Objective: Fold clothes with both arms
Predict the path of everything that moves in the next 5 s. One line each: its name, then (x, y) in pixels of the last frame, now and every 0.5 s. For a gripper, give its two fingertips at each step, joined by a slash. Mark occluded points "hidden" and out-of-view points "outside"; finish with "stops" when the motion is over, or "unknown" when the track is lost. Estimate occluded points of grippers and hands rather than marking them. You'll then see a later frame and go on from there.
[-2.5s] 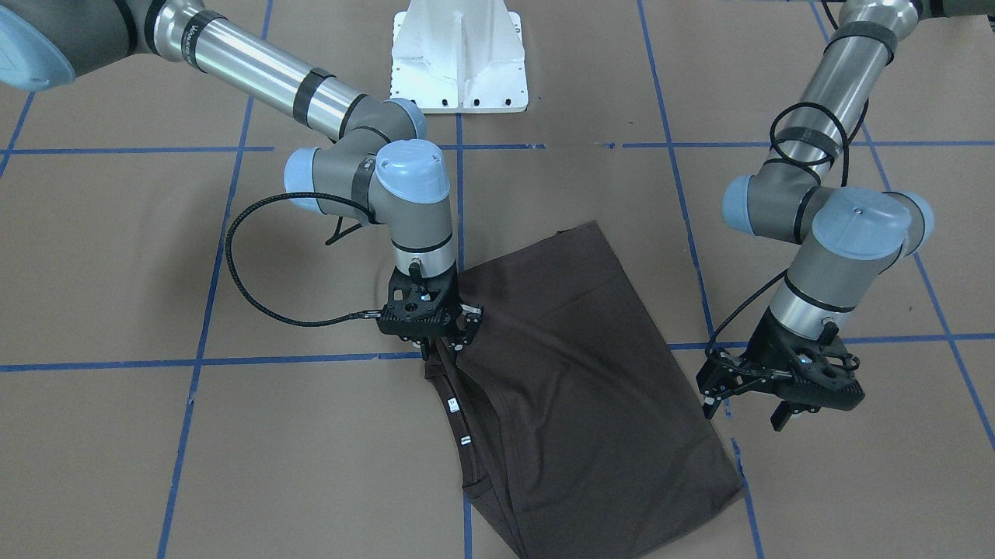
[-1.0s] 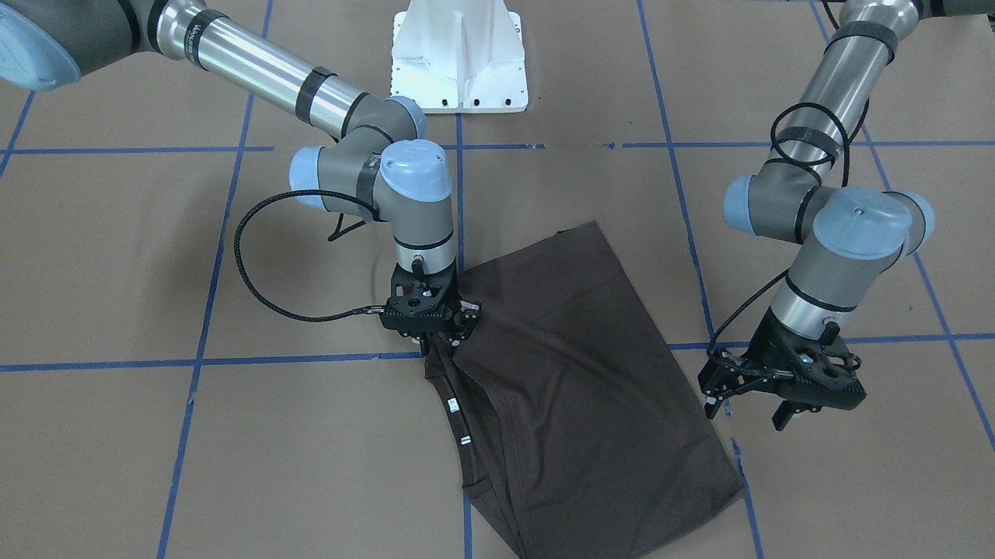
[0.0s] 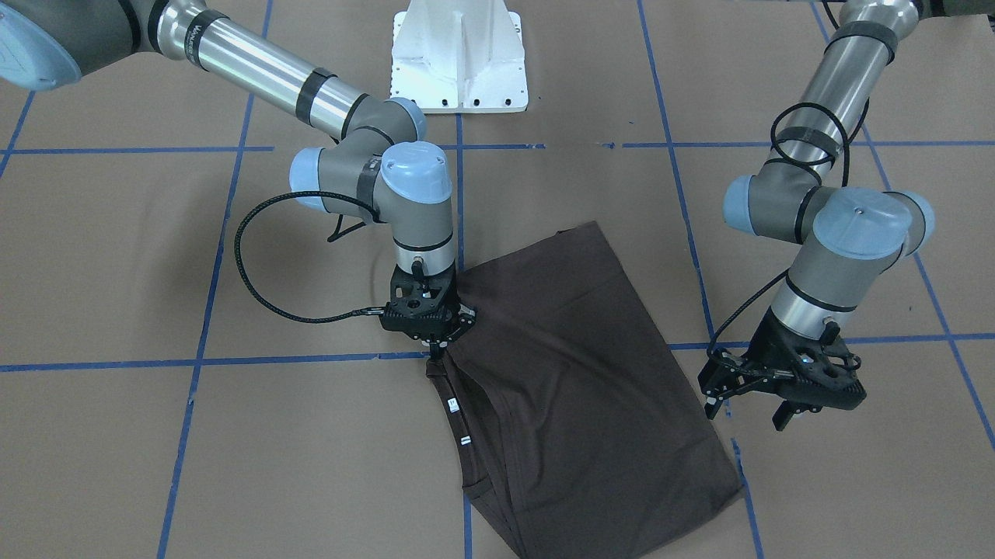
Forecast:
dark brown T-shirt: (578, 399) (542, 389) (494, 360) (457, 337) stops
robot's left gripper: (772, 426)/(710, 415) (767, 422)/(704, 411) (767, 412)/(705, 401) (766, 412)/(704, 400) (765, 411)/(704, 400) (765, 411)/(703, 400) (762, 410)/(701, 399) (761, 409)/(700, 399) stops
robot's right gripper: (437, 355)/(437, 355) (412, 332)/(412, 332) (371, 267)/(371, 267) (361, 242)/(340, 243) (411, 263)/(358, 270) (407, 305)/(373, 310) (399, 309)/(372, 313) (385, 311)/(383, 312) (376, 311)/(376, 311) (377, 290)/(365, 292) (396, 281)/(366, 284)

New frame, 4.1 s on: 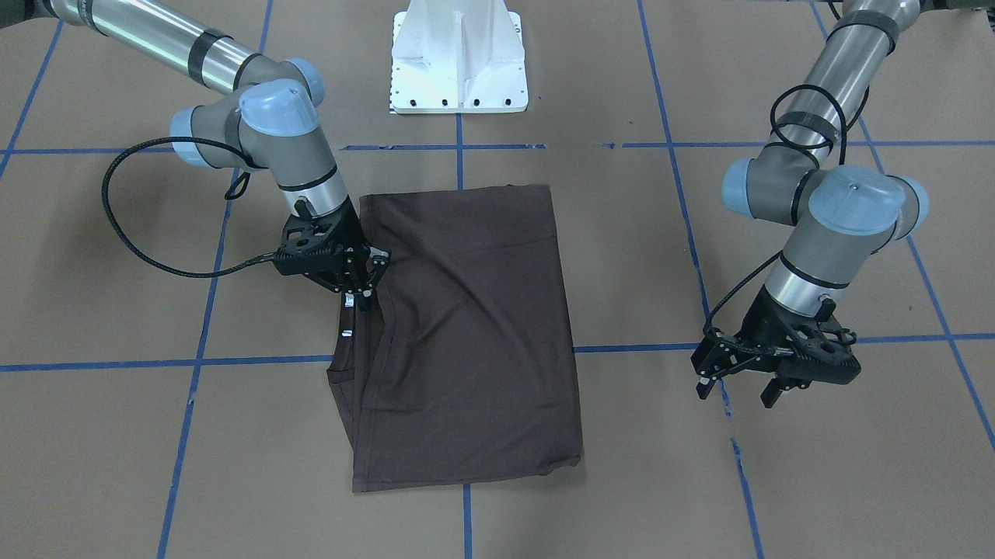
robot's left gripper: (761, 404)/(702, 395) (759, 402)/(699, 394) (758, 402)/(698, 393) (758, 402)/(698, 393) (758, 402)/(698, 393) (758, 402)/(699, 393) (758, 402)/(698, 393) (757, 402)/(698, 393) (754, 400)/(695, 391) (682, 341)/(629, 330) (600, 237)/(560, 231)
robot's right gripper: (369, 308)/(369, 308) (387, 284)/(364, 287) (397, 282)/(370, 285) (394, 290)/(378, 291) (392, 293)/(368, 296) (392, 293)/(370, 295) (378, 298)/(378, 298) (359, 306)/(359, 306) (376, 290)/(356, 292) (374, 239)/(320, 247) (364, 212)/(315, 216)

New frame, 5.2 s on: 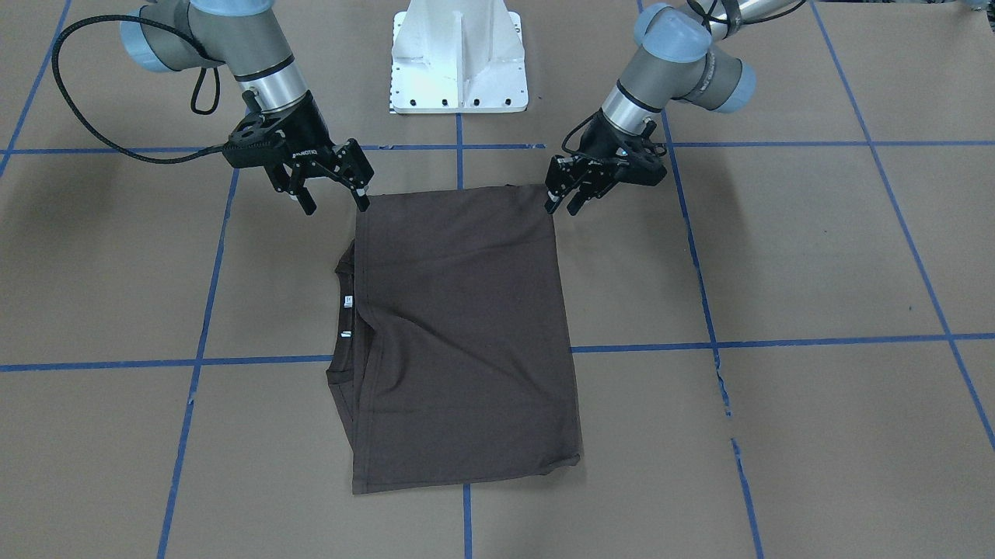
robot's left gripper: (573, 215)/(547, 213) (556, 200)/(536, 199) (552, 196)/(532, 195) (547, 193)/(528, 192) (545, 191)/(527, 190) (536, 190)/(531, 190) stops
robot's right gripper: (364, 210)/(315, 213) (365, 209)/(316, 213) (366, 209)/(317, 212) (366, 209)/(317, 212) (365, 209)/(316, 213) (364, 211)/(316, 213) (386, 205)/(351, 198) (403, 189)/(373, 178) (400, 196)/(372, 184) (396, 204)/(367, 192) (395, 205)/(367, 193)

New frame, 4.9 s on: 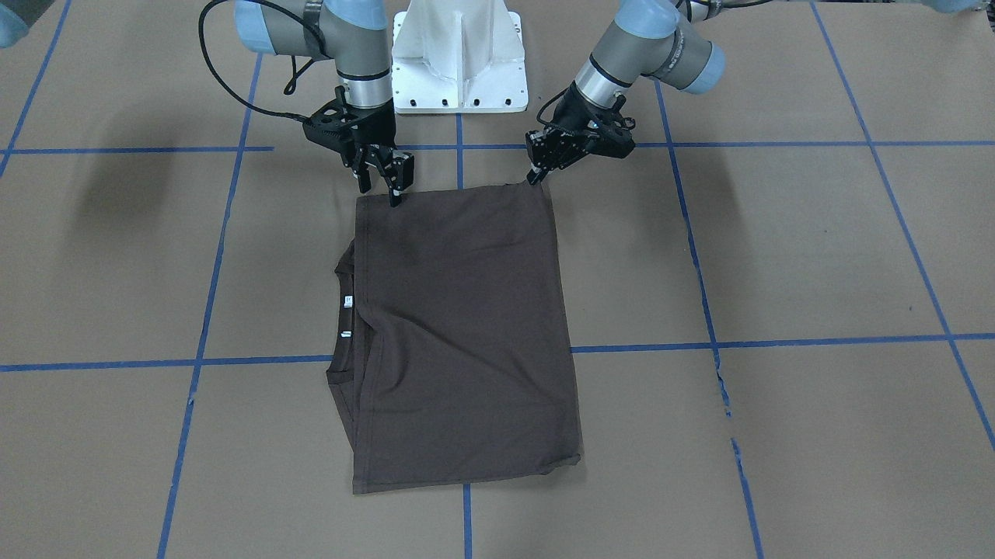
dark brown T-shirt: (457, 339) (457, 339) (457, 339) (457, 339) (457, 339) (457, 339) (459, 324) (459, 268) (453, 208) (451, 228) (448, 248)
robot's left gripper: (532, 184)/(530, 184) (531, 183)/(530, 183) (532, 183)/(530, 183) (532, 183)/(530, 183) (532, 183)/(531, 183) (532, 182)/(530, 182) (530, 176)/(529, 176) (537, 126)/(535, 126) (544, 64)/(542, 64) (519, 104)/(517, 103) (532, 175)/(530, 175)
robot's right gripper: (395, 205)/(367, 192) (396, 206)/(368, 194) (401, 213)/(374, 200) (401, 215)/(372, 202) (399, 216)/(373, 203) (389, 214)/(387, 213) (392, 210)/(391, 209) (404, 141)/(402, 140) (393, 80)/(391, 79) (376, 125)/(374, 124) (384, 197)/(382, 196)

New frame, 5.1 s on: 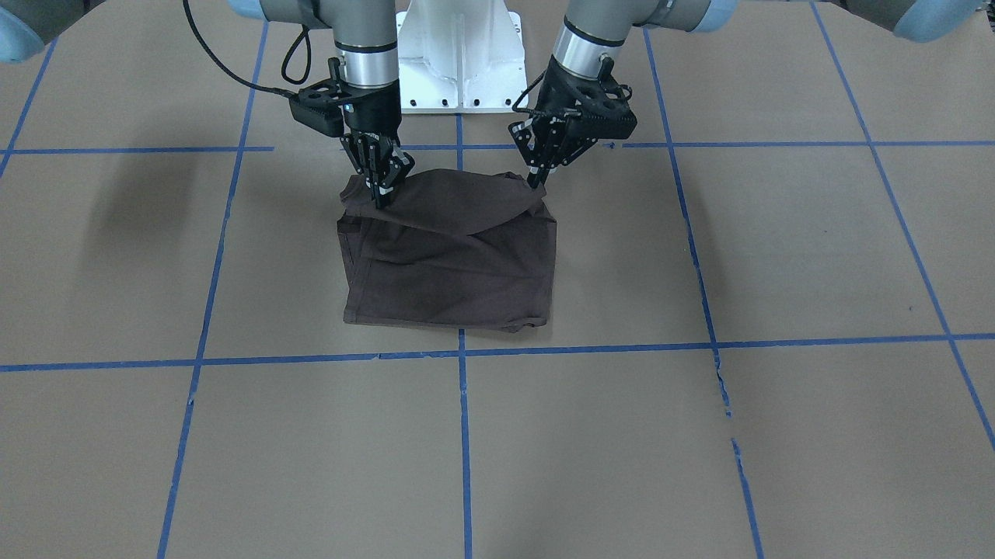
robot's left gripper: (535, 187)/(533, 187) (530, 230)/(528, 231) (530, 250)/(528, 250) (531, 266)/(529, 266) (526, 271)/(525, 271) (526, 273)/(524, 273) (527, 274)/(525, 274) (569, 284)/(531, 282) (605, 284)/(550, 277) stops
robot's right gripper: (382, 206)/(380, 205) (370, 232)/(368, 231) (367, 240)/(365, 239) (364, 249)/(362, 248) (367, 260)/(365, 258) (375, 275)/(373, 274) (369, 280)/(367, 279) (387, 280)/(350, 268) (410, 262)/(358, 251) (387, 288)/(333, 278) (320, 345)/(261, 333)

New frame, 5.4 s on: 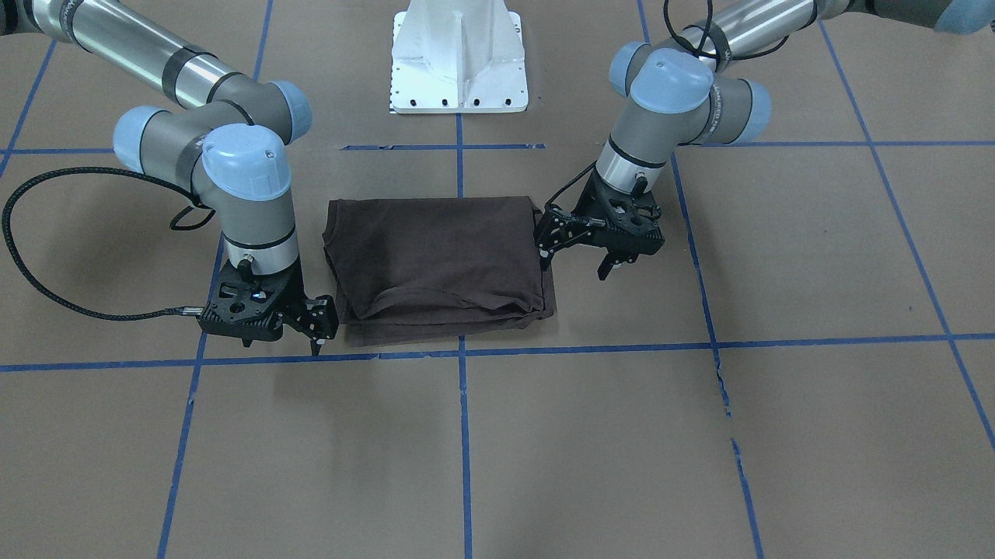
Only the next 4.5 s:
dark brown T-shirt: (441, 267) (441, 267) (441, 267) (441, 267) (441, 267) (442, 267) (456, 258) (465, 253) stops
robot's left gripper: (597, 278)/(544, 269) (562, 236)/(518, 227) (527, 212)/(504, 208) (532, 213)/(511, 210) (534, 214)/(515, 211) (527, 211)/(526, 211) (553, 198)/(552, 198) (573, 184)/(543, 178) (644, 165)/(589, 154) (817, 185)/(751, 172)
robot's right gripper: (315, 351)/(253, 343) (326, 330)/(264, 326) (325, 328)/(262, 325) (324, 328)/(261, 324) (321, 328)/(259, 325) (319, 329)/(257, 325) (318, 329)/(256, 325) (319, 316)/(257, 314) (217, 281)/(146, 289) (19, 257)/outside

